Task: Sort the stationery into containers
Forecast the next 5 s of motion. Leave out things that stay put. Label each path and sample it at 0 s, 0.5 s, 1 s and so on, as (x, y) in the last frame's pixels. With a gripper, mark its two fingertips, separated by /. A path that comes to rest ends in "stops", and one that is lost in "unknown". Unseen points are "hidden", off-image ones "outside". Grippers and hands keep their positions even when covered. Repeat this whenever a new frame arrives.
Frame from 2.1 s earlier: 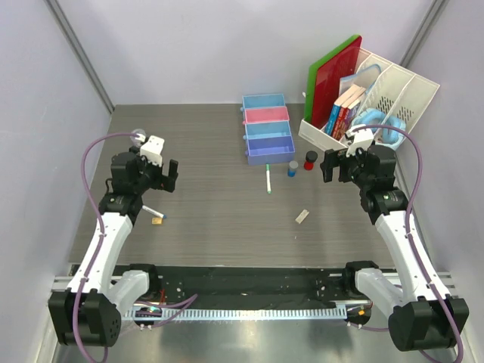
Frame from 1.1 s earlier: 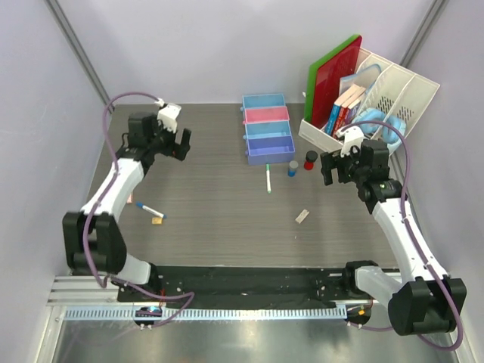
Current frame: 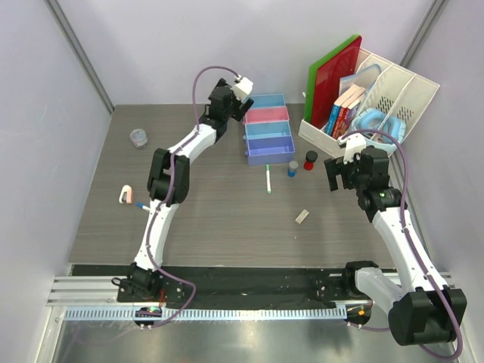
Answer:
four-compartment colored organizer: (268, 129) (268, 129) (267, 129) (260, 134) (252, 139) (244, 141) (236, 143) (230, 142) (222, 141) stops
robot's left gripper: (223, 92)/(242, 106) (234, 97)/(251, 111) (230, 93)/(247, 107) (222, 100)/(239, 115) (213, 111)/(229, 126) (204, 121)/(221, 136) (203, 126)/(220, 141) (201, 125)/(218, 141) (200, 127)/(217, 143) (199, 118)/(218, 133) (159, 103)/(180, 116)
robot's right gripper: (332, 175)/(359, 166) (333, 175)/(361, 166) (334, 174)/(361, 166) (332, 175)/(359, 166) (327, 177)/(353, 168) (302, 176)/(322, 162) (278, 158)/(296, 145) (273, 149)/(290, 136) (269, 135)/(286, 123) (267, 134)/(285, 121) (262, 137)/(281, 124)

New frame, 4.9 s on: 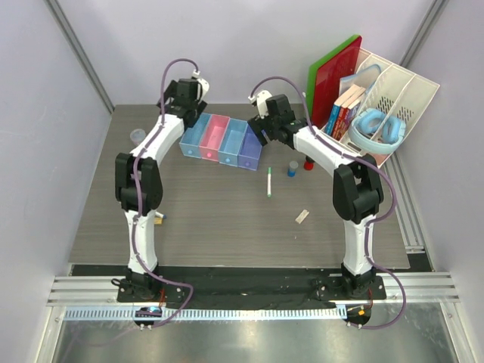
four-compartment colored organizer: (222, 141) (222, 141) (224, 141) (228, 141) (231, 141) (234, 141) (238, 141) (242, 140) (244, 140) (248, 140) (252, 141)
robot's left gripper: (164, 103)/(185, 117) (163, 111)/(182, 125) (167, 111)/(186, 125) (175, 112)/(192, 127) (180, 115)/(198, 130) (194, 129)/(211, 145) (196, 124)/(212, 140) (200, 119)/(216, 135) (203, 118)/(219, 135) (206, 118)/(222, 135) (211, 122)/(227, 139)
robot's right gripper: (262, 136)/(281, 123) (259, 146)/(277, 134) (258, 146)/(275, 134) (255, 140)/(272, 127) (259, 133)/(275, 119) (262, 131)/(279, 118) (268, 134)/(285, 122) (270, 134)/(287, 122) (271, 134)/(288, 122) (271, 132)/(289, 119) (267, 128)/(285, 115)

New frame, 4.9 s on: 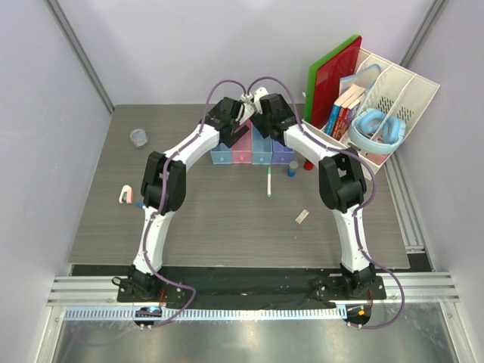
red stamp with black knob: (310, 160) (310, 160) (310, 160) (310, 160) (310, 160) (310, 160) (310, 160) (310, 160) (310, 160) (309, 158) (292, 152)
robot's left gripper: (211, 122)/(227, 139) (197, 120)/(215, 135) (195, 107)/(215, 122) (187, 133)/(208, 149) (184, 144)/(205, 161) (183, 146)/(204, 163) (183, 147)/(204, 163) (183, 147)/(204, 163) (183, 147)/(204, 163) (195, 151)/(214, 168) (220, 163)/(233, 181)
robot's right gripper: (267, 127)/(285, 115) (268, 130)/(286, 117) (273, 125)/(294, 113) (302, 144)/(324, 136) (301, 155)/(321, 147) (303, 159)/(321, 152) (303, 158)/(319, 152) (304, 160)/(317, 155) (306, 159)/(316, 156) (307, 155)/(317, 152) (300, 138)/(310, 135)

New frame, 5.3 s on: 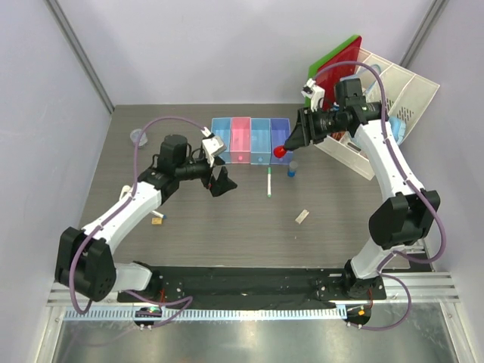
red stamp with black knob: (284, 149) (266, 154) (252, 159) (247, 162) (245, 164) (245, 164) (243, 160) (240, 159) hidden hidden hidden
robot's left gripper: (225, 164)/(237, 184) (229, 153)/(241, 177) (239, 157)/(247, 182) (244, 163)/(251, 185) (246, 165)/(250, 178) (246, 167)/(249, 176) (244, 162)/(247, 171) (240, 162)/(244, 172) (232, 149)/(237, 159) (212, 122)/(218, 129) (209, 136)/(214, 142)
robot's right gripper: (286, 145)/(293, 142) (272, 144)/(273, 145) (256, 151)/(256, 153) (250, 156)/(250, 157) (249, 159)/(249, 160) (249, 160)/(249, 161) (249, 164)/(250, 165) (249, 164)/(250, 165) (263, 152)/(268, 151) (286, 156)/(295, 149) (294, 165)/(303, 158)

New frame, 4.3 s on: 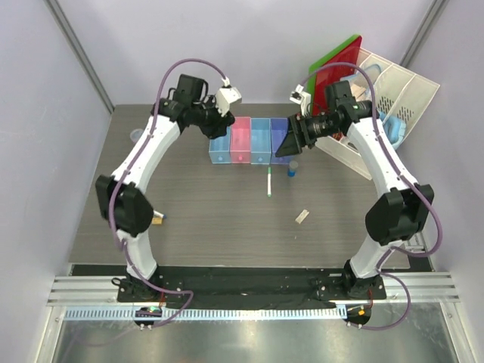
robot's left gripper: (221, 126)/(226, 134) (208, 135)/(213, 141) (210, 134)/(215, 140) (217, 132)/(222, 138) (220, 130)/(226, 136) (217, 126)/(228, 139) (209, 119)/(226, 135) (203, 143)/(219, 160) stops
robot's right gripper: (277, 154)/(285, 148) (293, 163)/(303, 155) (295, 170)/(304, 163) (297, 176)/(307, 169) (299, 179)/(308, 171) (299, 179)/(309, 172) (297, 173)/(311, 169) (284, 165)/(299, 159) (289, 166)/(300, 161) (286, 167)/(297, 162) (288, 168)/(295, 164)

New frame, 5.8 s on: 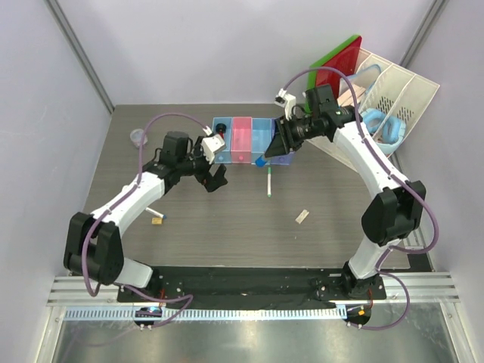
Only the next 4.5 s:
blue stamp with grey knob: (264, 159) (256, 159) (249, 163) (243, 169) (239, 173) (238, 171) hidden hidden hidden (218, 145)
robot's left gripper: (215, 162)/(228, 181) (224, 161)/(235, 185) (231, 166)/(240, 191) (235, 167)/(242, 190) (238, 172)/(241, 181) (237, 172)/(239, 177) (231, 159)/(234, 164) (218, 137)/(222, 140) (218, 141)/(223, 143) (216, 138)/(228, 146)
robot's right gripper: (267, 155)/(271, 152) (257, 155)/(259, 154) (253, 156)/(254, 156) (242, 166)/(244, 165) (241, 167)/(243, 166) (242, 168)/(244, 167) (249, 162)/(254, 160) (273, 153)/(281, 151) (278, 159)/(287, 155) (280, 166)/(289, 163)

